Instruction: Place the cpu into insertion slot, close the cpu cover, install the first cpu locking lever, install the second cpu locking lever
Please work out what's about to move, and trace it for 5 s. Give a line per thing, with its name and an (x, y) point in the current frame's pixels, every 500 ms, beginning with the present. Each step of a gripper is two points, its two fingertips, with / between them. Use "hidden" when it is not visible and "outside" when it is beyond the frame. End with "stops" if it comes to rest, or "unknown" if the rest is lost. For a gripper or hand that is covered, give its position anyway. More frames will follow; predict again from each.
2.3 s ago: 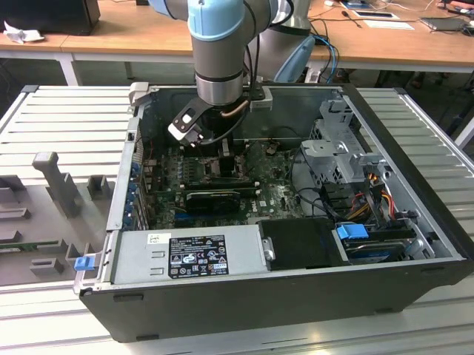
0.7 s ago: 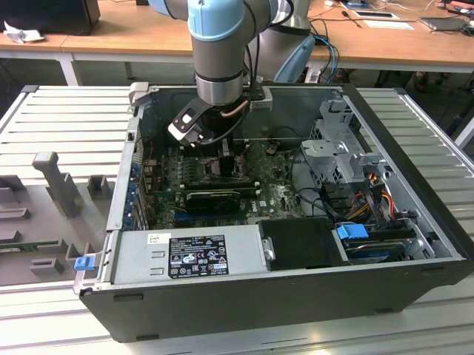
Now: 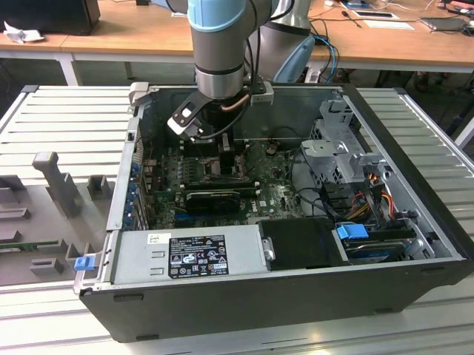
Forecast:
gripper: (226, 175)/(224, 157) (226, 172)/(224, 161) (225, 166)/(225, 166) (225, 165)/(225, 164) (225, 164)/(225, 163) (228, 164)/(228, 164) (229, 164)/(229, 163) (229, 157)/(229, 157) (230, 154)/(230, 154) (233, 154)/(233, 153) (235, 150)/(235, 150)

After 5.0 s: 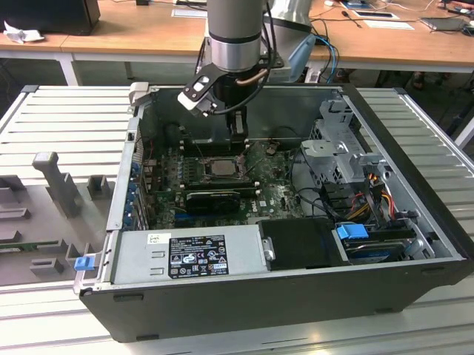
gripper: (235, 150)/(235, 150) (238, 150)/(238, 150) (241, 148)/(241, 148) (243, 146)/(243, 146) (245, 146)/(245, 146) (248, 146)/(248, 146) (252, 146)/(252, 146) (257, 146)/(257, 146) stops

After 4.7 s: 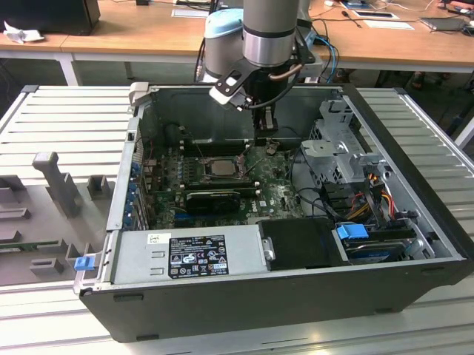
gripper: (260, 146)/(260, 146) (260, 146)/(260, 146) (262, 146)/(262, 146) (266, 147)/(266, 147) (272, 148)/(272, 148) (270, 151)/(270, 151) (266, 152)/(266, 151) (264, 152)/(264, 152) (263, 152)/(263, 152) stops

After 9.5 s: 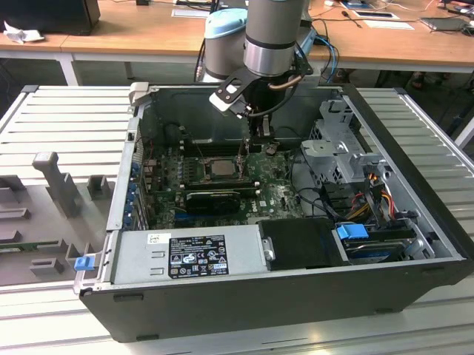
metal CPU socket cover: (241, 155) (241, 155) (241, 155) (240, 155) (237, 156) (231, 158) (226, 165) stops
gripper: (255, 152)/(255, 152) (254, 152)/(254, 152) (253, 152)/(253, 152) (253, 152)/(253, 152) (252, 152)/(252, 152) (250, 152)/(250, 152) (248, 152)/(248, 152) (244, 156)/(244, 155) (234, 159)/(234, 159) (227, 160)/(227, 160) (223, 160)/(223, 160)

